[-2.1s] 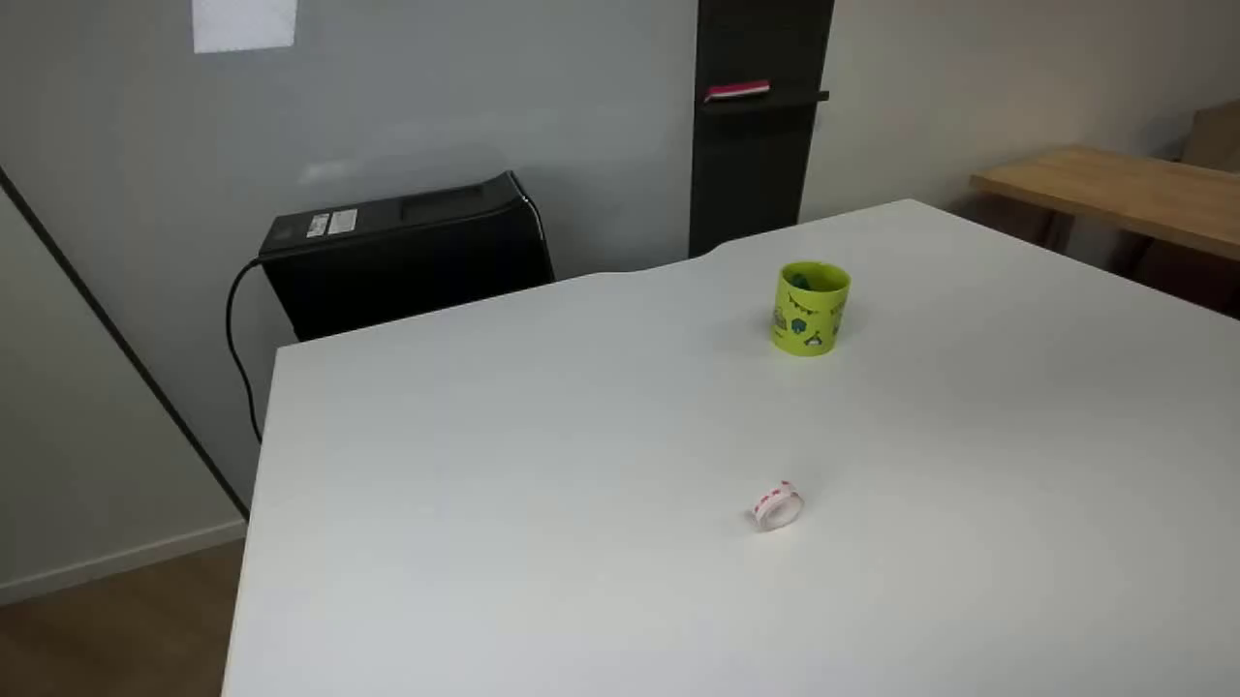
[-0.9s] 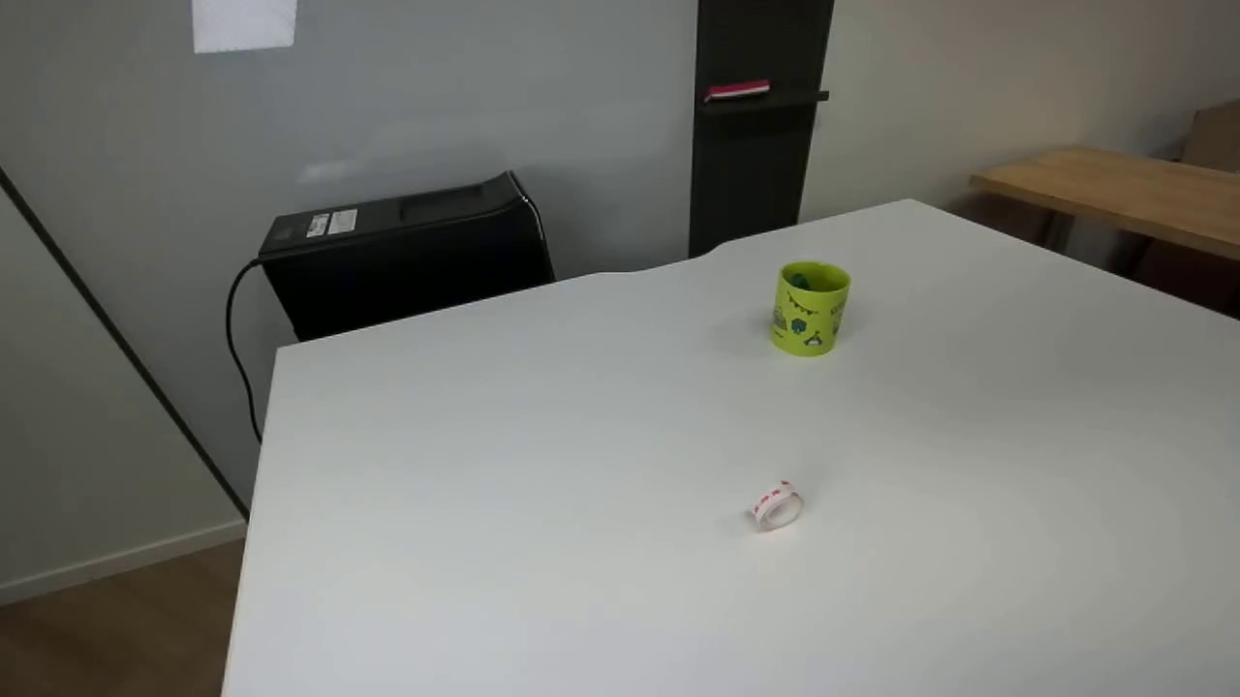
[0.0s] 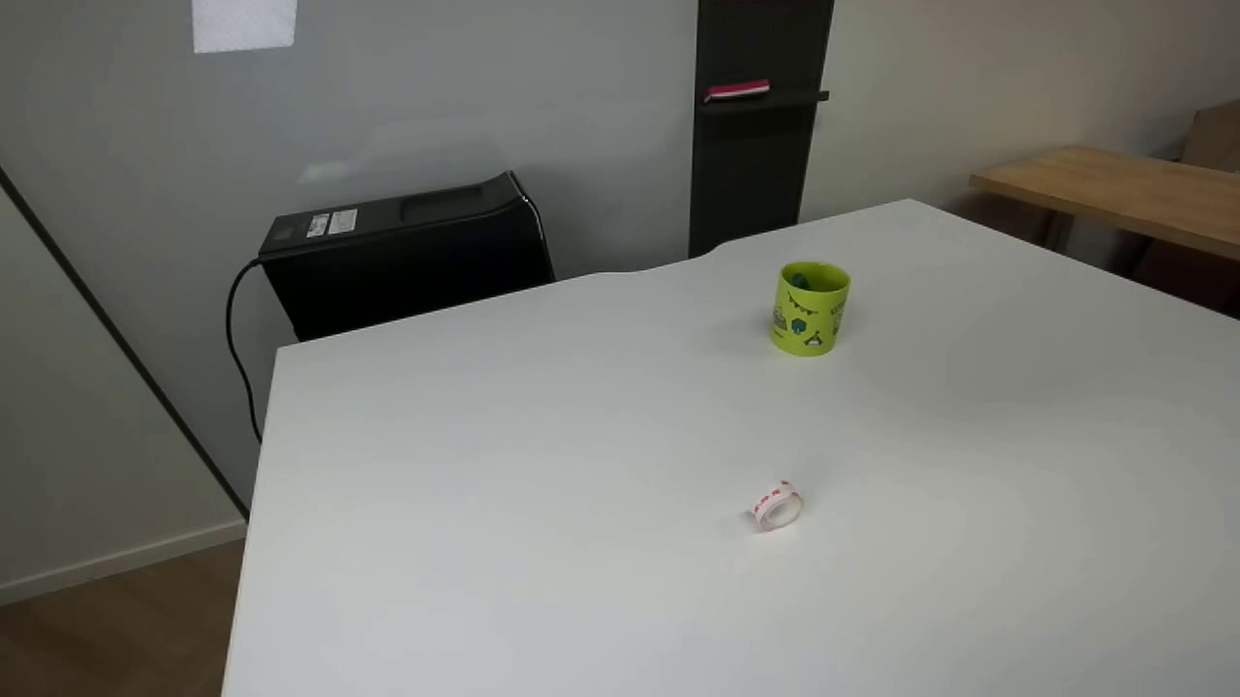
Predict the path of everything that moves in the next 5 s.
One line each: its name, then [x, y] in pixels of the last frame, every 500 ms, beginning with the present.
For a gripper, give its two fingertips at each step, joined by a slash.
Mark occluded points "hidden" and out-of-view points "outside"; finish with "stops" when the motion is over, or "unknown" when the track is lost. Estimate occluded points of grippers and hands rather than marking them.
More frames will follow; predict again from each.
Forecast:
gripper: outside [1233, 152]/[1178, 176] [1100, 190]/[1046, 216] [1002, 217]/[946, 239] [919, 238]/[861, 257] [866, 240]/[809, 259] [852, 265]/[797, 286] [843, 274]/[790, 296] [830, 267]/[778, 289] [832, 260]/[780, 284] [840, 259]/[787, 282]

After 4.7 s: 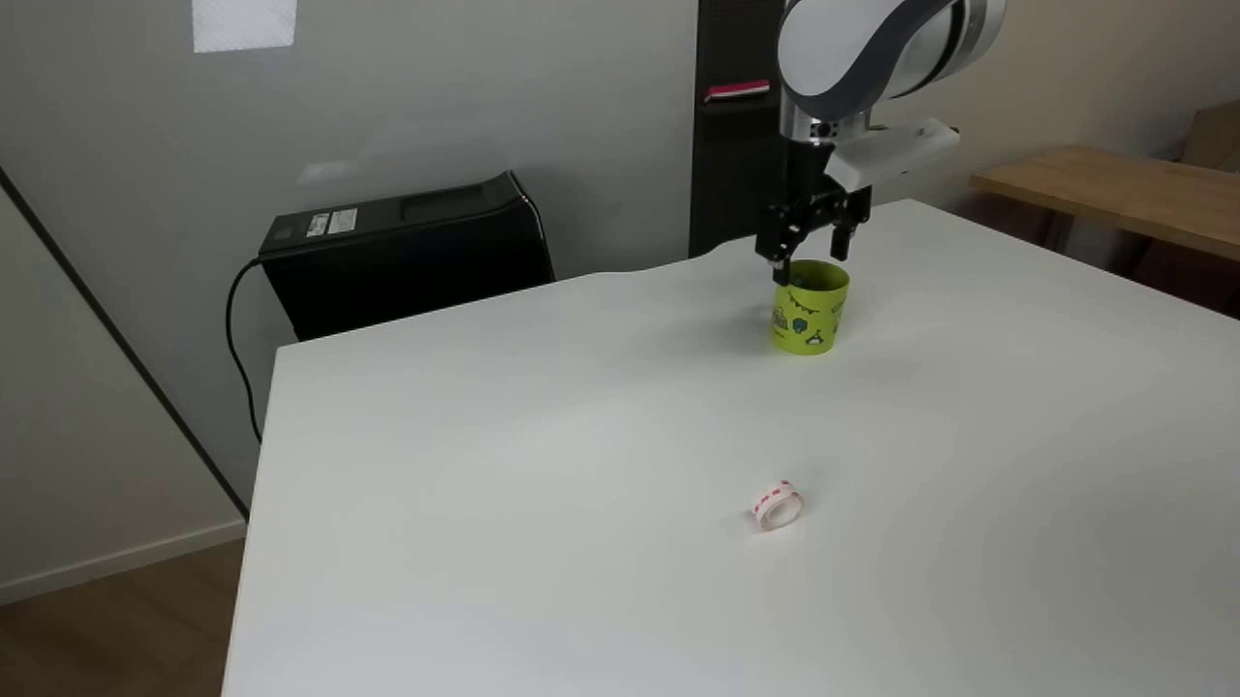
dark green marker: [804, 308] [804, 308] [807, 306] [816, 303] [818, 295] [813, 254] [805, 206] [797, 240] [790, 303] [783, 366] [813, 401]
gripper: [835, 259]/[783, 283] [842, 260]/[788, 283] [845, 265]/[793, 287] [827, 280]/[807, 288] [826, 279]/[820, 282] [827, 237]/[821, 239] [825, 194]/[819, 196] [790, 173]/[784, 175] [762, 281]/[756, 284] [809, 365]/[803, 369] [846, 406]/[840, 410]

